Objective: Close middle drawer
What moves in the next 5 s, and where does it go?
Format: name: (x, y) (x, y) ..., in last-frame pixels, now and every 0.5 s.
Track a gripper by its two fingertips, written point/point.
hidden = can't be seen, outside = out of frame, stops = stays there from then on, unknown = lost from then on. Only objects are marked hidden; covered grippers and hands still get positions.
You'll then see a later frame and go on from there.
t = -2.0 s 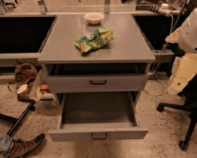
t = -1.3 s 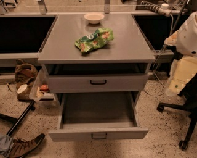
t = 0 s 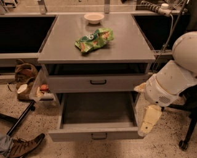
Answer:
robot gripper: (134, 89)/(140, 135) (131, 95)/(138, 138) (127, 107)/(134, 147) (124, 119)/(131, 155) (124, 125)/(132, 157) (124, 130)/(131, 157) (122, 131)/(130, 157) (118, 130)/(127, 157) (117, 131)/(126, 157) (119, 131)/(126, 157) (119, 131)/(126, 157)

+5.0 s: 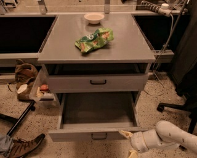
gray drawer with black handle: (98, 117) (98, 117) (98, 114) (98, 109) (98, 107) (98, 106) (98, 106) (97, 104) (98, 102) stops
robot gripper: (119, 131)/(126, 157) (118, 133)/(124, 157) (117, 128)/(123, 155) (117, 121)/(121, 151) (117, 118)/(120, 149) (112, 121)/(116, 151) (106, 122)/(111, 150) (105, 119)/(110, 146) (106, 116)/(109, 145) (110, 116)/(113, 143) (113, 114)/(116, 138)

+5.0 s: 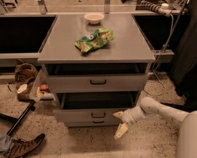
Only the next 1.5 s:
gray drawer with black handle: (98, 101) (97, 98) (97, 96) (97, 94)
robot gripper: (113, 114)/(116, 138) (113, 111)/(115, 135) (110, 109)/(112, 133) (108, 105)/(107, 129)

